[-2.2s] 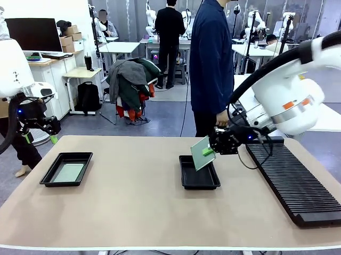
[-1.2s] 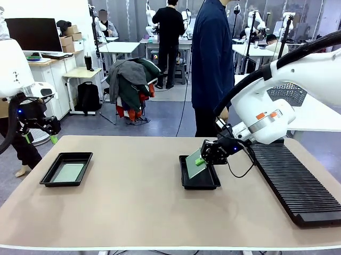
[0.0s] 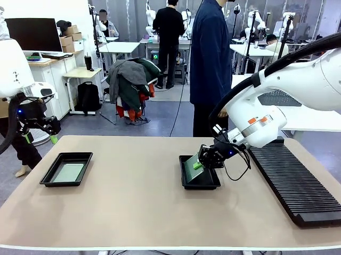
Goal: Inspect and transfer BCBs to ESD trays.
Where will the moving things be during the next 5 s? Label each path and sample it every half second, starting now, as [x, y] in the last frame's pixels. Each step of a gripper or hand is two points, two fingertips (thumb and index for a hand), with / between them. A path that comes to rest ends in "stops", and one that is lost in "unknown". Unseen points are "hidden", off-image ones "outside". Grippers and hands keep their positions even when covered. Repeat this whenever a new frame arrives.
green circuit board: [194, 167] [194, 167] [194, 167] [196, 169] [198, 173] [199, 176] stops
robot's right gripper: [195, 168]/[194, 167] [195, 168]/[194, 167] [195, 168]/[194, 167] [201, 168]/[195, 164] [208, 167]/[197, 162] [225, 161]/[203, 157] [232, 157]/[208, 154] stops

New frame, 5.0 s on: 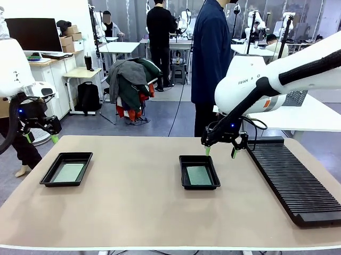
robot's left gripper: [54, 142]/[33, 141] [81, 141]/[58, 141] [155, 155]/[130, 155] [191, 160]/[167, 159] [198, 168]/[176, 167] [194, 171]/[174, 170] [194, 170]/[174, 170] [194, 170]/[174, 170] [194, 170]/[174, 170] [192, 170]/[175, 171] [190, 171]/[177, 171]
robot's right gripper: [232, 157]/[208, 154] [254, 149]/[232, 139] [277, 154]/[256, 143] [273, 152]/[253, 141] stops

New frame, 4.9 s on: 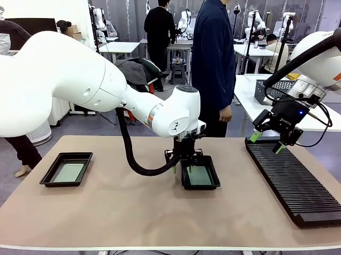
green circuit board: [199, 176] [199, 176] [199, 176] [198, 176] [197, 175] [197, 174] [197, 173] [196, 171] [190, 167] [175, 161] [153, 159]
black plastic tray: [199, 173] [199, 173] [199, 173] [198, 172] [197, 171] [197, 171] [197, 170] [196, 168] [190, 164] [173, 158] [151, 155]
human hand: [231, 118]/[228, 122] [225, 123]/[222, 127] [230, 124]/[227, 127] [235, 124]/[232, 127] [235, 123]/[232, 126] [230, 124]/[227, 128] [224, 125]/[221, 129] [221, 126]/[218, 131] [222, 124]/[219, 133] [228, 121]/[222, 134] [234, 119]/[225, 130]
robot's left gripper: [190, 171]/[176, 171] [187, 172]/[179, 172] [185, 171]/[181, 171] [182, 172]/[181, 172] [182, 171]/[181, 171] [182, 171]/[181, 171] [182, 171]/[181, 171] [181, 166]/[180, 166] [178, 163]/[178, 163] [162, 156]/[161, 156] [137, 153]/[137, 154]

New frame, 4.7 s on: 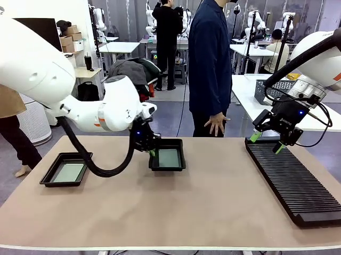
green circuit board: [168, 158] [144, 160] [125, 164] [119, 169] [117, 173] stops
black plastic tray: [167, 155] [141, 156] [121, 161] [115, 165] [112, 169] stops
human hand: [230, 120]/[224, 134] [234, 120]/[225, 129] stops
robot's left gripper: [152, 154]/[151, 154] [128, 155]/[127, 155] [108, 159]/[108, 159] [102, 164]/[101, 165] [100, 168]/[99, 169] [100, 168]/[99, 169] [100, 168]/[99, 169] [100, 168]/[96, 169] [103, 165]/[92, 166] [104, 157]/[86, 157] [96, 144]/[71, 143]

